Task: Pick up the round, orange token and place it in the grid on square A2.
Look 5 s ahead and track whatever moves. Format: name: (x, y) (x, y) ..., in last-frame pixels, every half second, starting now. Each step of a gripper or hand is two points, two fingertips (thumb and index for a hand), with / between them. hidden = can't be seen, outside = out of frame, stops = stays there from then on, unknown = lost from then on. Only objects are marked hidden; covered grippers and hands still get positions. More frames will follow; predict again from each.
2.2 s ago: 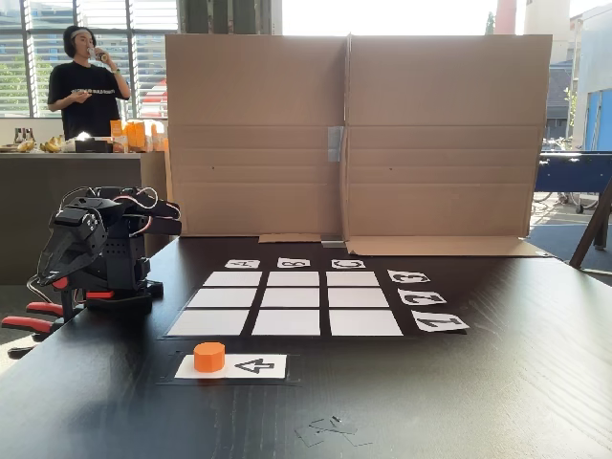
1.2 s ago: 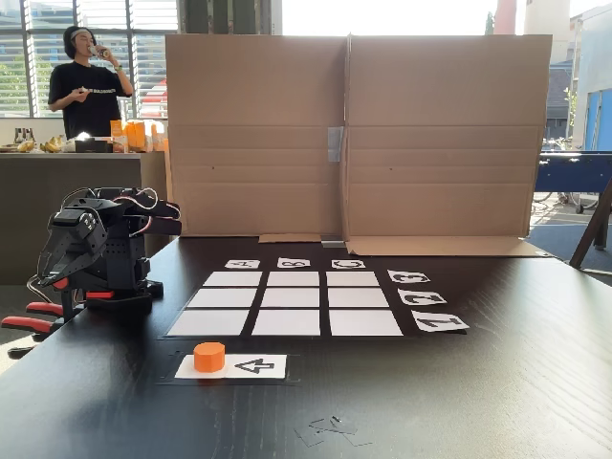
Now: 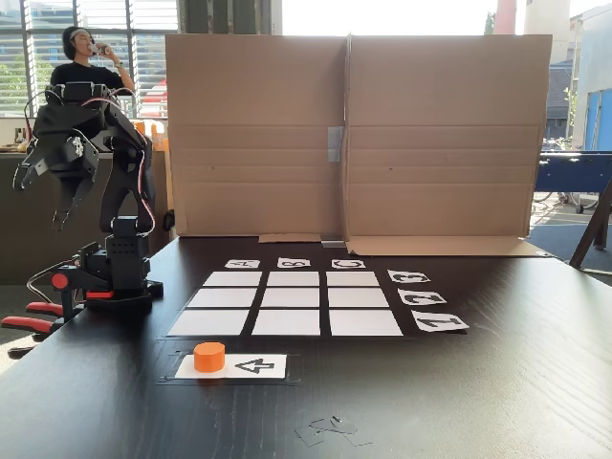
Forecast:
round orange token: (209, 357) (209, 357) (209, 357) (209, 357) (209, 357) (209, 357) (209, 357) (209, 357) (209, 355) (186, 354) (186, 296)
gripper: (55, 231)/(24, 208) (96, 254)/(72, 243) (143, 283)/(132, 286) (162, 309)/(153, 323) (186, 324)/(186, 342) (198, 333)/(202, 357) (199, 346)/(204, 377) (202, 354)/(207, 385) (205, 359)/(206, 368) (185, 354)/(185, 362) (182, 303)/(189, 304)

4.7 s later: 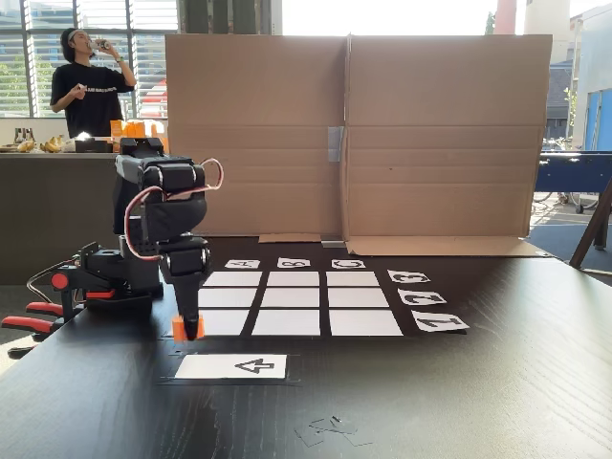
round orange token: (187, 327) (185, 275) (189, 246) (210, 241) (231, 236) (235, 249) (227, 271) (220, 282) (214, 292) stops
human hand on the left: (81, 85)/(86, 89) (81, 85)/(86, 89) (85, 82)/(90, 86) (88, 79)/(93, 83) (91, 77)/(95, 80) (94, 76)/(99, 78) (97, 75)/(102, 78) (96, 75)/(101, 77) (94, 74)/(99, 75) (86, 69)/(91, 70) (82, 72)/(87, 73)
human hand on the right: (101, 50)/(103, 41) (101, 50)/(103, 41) (103, 56)/(105, 49) (101, 71)/(100, 67) (98, 86)/(96, 86) (95, 89)/(92, 92) (93, 86)/(89, 89) (96, 88)/(92, 91) (98, 89)/(94, 91) (101, 83)/(97, 85) (102, 74)/(100, 73)
gripper: (185, 331)/(187, 336) (181, 285)/(191, 284) (180, 259)/(196, 255) (202, 238)/(219, 232) (232, 238)/(245, 233) (225, 262)/(236, 258) (220, 287)/(229, 283) (206, 302)/(214, 297) (207, 304)/(216, 299) (209, 306)/(231, 294) (240, 287)/(273, 270)

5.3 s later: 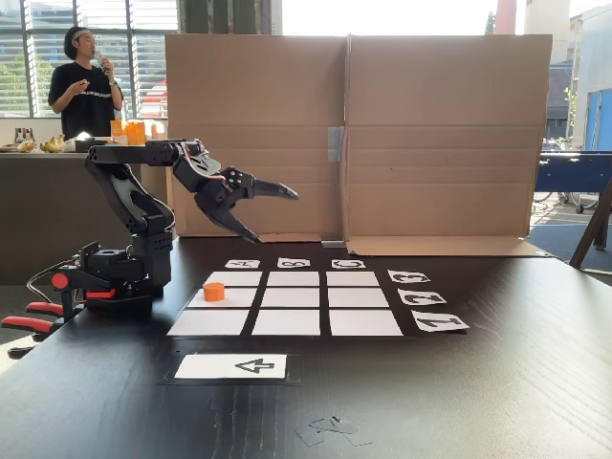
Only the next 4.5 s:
human hand on the right: (101, 65)/(102, 60) (103, 62)/(105, 56) (105, 59)/(107, 51) (106, 55)/(109, 47) stops
gripper: (258, 239)/(293, 210) (173, 169)/(191, 118) (67, 170)/(67, 164) (51, 244)/(51, 244) (50, 276)/(50, 276) stops

